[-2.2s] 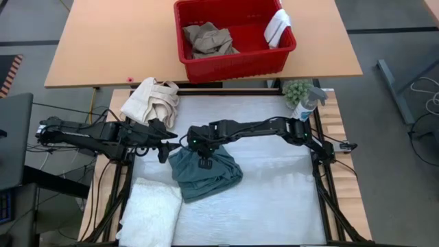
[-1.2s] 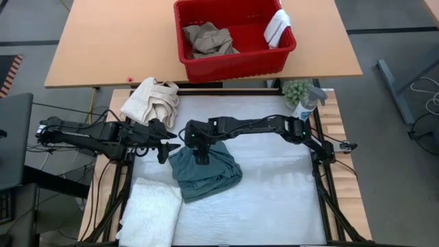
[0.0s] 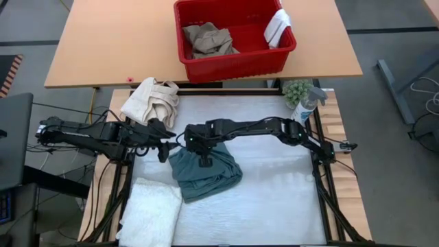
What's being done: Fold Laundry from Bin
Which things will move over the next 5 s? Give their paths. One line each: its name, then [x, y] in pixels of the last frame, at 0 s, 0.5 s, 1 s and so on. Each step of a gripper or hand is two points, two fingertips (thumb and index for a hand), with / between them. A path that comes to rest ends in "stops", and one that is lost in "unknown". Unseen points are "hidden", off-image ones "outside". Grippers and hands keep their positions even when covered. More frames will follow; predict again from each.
teal green trousers: [204, 167] [204, 167] [204, 167] [204, 167] [204, 167] [204, 167] [204, 167] [204, 165] [205, 162] [205, 159] [205, 155]
robot's left gripper: [177, 135]/[180, 144] [177, 135]/[180, 143] [166, 167]/[165, 177] [175, 171]/[174, 181] [179, 171]/[178, 181] [182, 174]/[181, 184] [181, 173]/[180, 179] [179, 172]/[179, 172] [184, 146]/[184, 146] [203, 115]/[203, 115] [213, 107]/[213, 107]
robot's right gripper: [197, 151]/[197, 151] [191, 166]/[191, 165] [193, 174]/[193, 174] [193, 173]/[193, 173] [193, 173]/[193, 173] [194, 174]/[194, 173] [197, 175]/[197, 174] [198, 173]/[198, 173] [208, 161]/[208, 161] [225, 143]/[225, 143] [232, 134]/[232, 134]

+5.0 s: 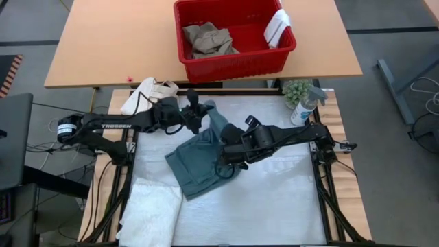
teal green trousers: [205, 155] [205, 150] [206, 143] [207, 138] [206, 132] [202, 125] [200, 123] [199, 129] [198, 133] stops
human hand: outside [177, 246]/[175, 242] [171, 246]/[172, 243] [169, 245]/[175, 238] [161, 240]/[168, 228] [150, 236]/[159, 222] [142, 241]/[150, 226] [141, 246]/[147, 235] outside outside outside
robot's left gripper: [213, 107]/[213, 107] [220, 93]/[220, 93] [212, 93]/[212, 93] [210, 84]/[210, 85] [203, 76]/[203, 76] [198, 71]/[198, 72] [191, 70]/[191, 71] [182, 87]/[182, 88] [179, 115]/[179, 115] [176, 134]/[176, 134] [176, 137]/[176, 138]
robot's right gripper: [232, 134]/[232, 134] [231, 129]/[232, 129] [234, 119]/[234, 119] [245, 97]/[245, 97] [244, 83]/[244, 83] [239, 83]/[239, 83] [232, 86]/[232, 85] [222, 103]/[222, 103] [216, 121]/[216, 121] [214, 138]/[214, 138] [214, 149]/[215, 146]

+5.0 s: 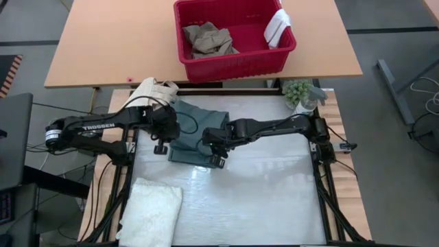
teal green trousers: [198, 134] [198, 134] [198, 134] [198, 135] [202, 139] [206, 142] stops
robot's left gripper: [176, 137]/[176, 138] [178, 135]/[177, 143] [185, 122]/[187, 127] [182, 135]/[185, 139] [188, 143]/[191, 147] [198, 138]/[200, 141] [182, 142]/[184, 146] [163, 144]/[172, 145] [175, 141]/[182, 139] [183, 141]/[190, 138] [187, 140]/[194, 137]
robot's right gripper: [214, 149]/[215, 146] [203, 146]/[206, 139] [197, 136]/[200, 132] [212, 143]/[215, 140] [216, 148]/[219, 145] [222, 139]/[225, 136] [227, 136]/[237, 132] [224, 137]/[236, 133] [224, 137]/[236, 134] [223, 139]/[235, 138] [225, 141]/[237, 140]

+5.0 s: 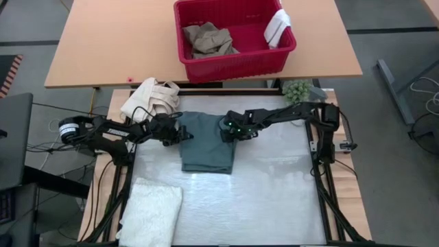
teal green trousers: [207, 143] [209, 143] [209, 143] [209, 143] [209, 143] [209, 143] [209, 143] [210, 144] [210, 144] [206, 144] [199, 146]
robot's left gripper: [187, 140]/[194, 137] [188, 139]/[194, 136] [185, 144]/[192, 142] [183, 140]/[191, 142] [184, 140]/[193, 141] [186, 141]/[194, 142] [186, 140]/[194, 141] [193, 142]/[200, 142] [198, 143]/[199, 143] [199, 141]/[199, 140] [192, 138]/[192, 137]
robot's right gripper: [225, 141]/[237, 140] [227, 143]/[239, 141] [227, 144]/[238, 141] [227, 145]/[238, 142] [227, 144]/[238, 142] [230, 136]/[244, 134] [227, 138]/[241, 137] [220, 144]/[233, 143] [227, 147]/[229, 146] [223, 143]/[225, 142] [215, 143]/[217, 142]

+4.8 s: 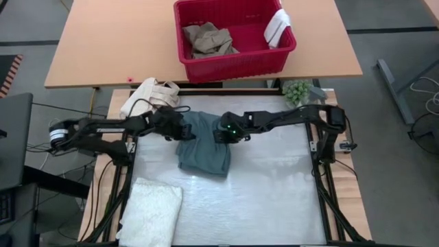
teal green trousers: [204, 143] [191, 151] [178, 158] [165, 167] [156, 182] [148, 198] [143, 209] stops
robot's left gripper: [195, 137]/[195, 137] [184, 141]/[185, 141] [168, 148]/[169, 148] [157, 154]/[157, 154] [149, 170]/[150, 170] [137, 189]/[138, 189] [129, 206]/[130, 206] [126, 208]/[127, 209] [128, 210]/[129, 210] [130, 203]/[131, 204] [127, 201]/[133, 205]
robot's right gripper: [220, 143]/[222, 143] [206, 142]/[208, 142] [199, 151]/[200, 151] [174, 170]/[176, 170] [171, 186]/[173, 185] [164, 201]/[165, 201] [163, 210]/[164, 209] [161, 217]/[162, 217] [165, 216]/[167, 216] [166, 214]/[168, 214] [165, 214]/[169, 212]

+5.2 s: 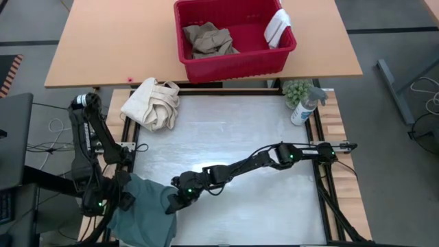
robot's left gripper: [126, 199]/[132, 204] [119, 187]/[126, 193] [121, 182]/[127, 187] [139, 186]/[136, 192] [141, 200]/[141, 210] [130, 210]/[132, 219] [128, 213]/[129, 220] [131, 187]/[128, 192] [134, 190]/[132, 197] [131, 228]/[124, 235] [145, 225]/[137, 230]
robot's right gripper: [165, 215]/[171, 213] [173, 204]/[179, 201] [188, 187]/[194, 181] [163, 206]/[165, 201] [161, 215]/[161, 214] [163, 213]/[163, 213] [155, 208]/[155, 207] [144, 202]/[144, 202] [147, 210]/[147, 210] [164, 232]/[164, 232] [194, 232]/[194, 232]

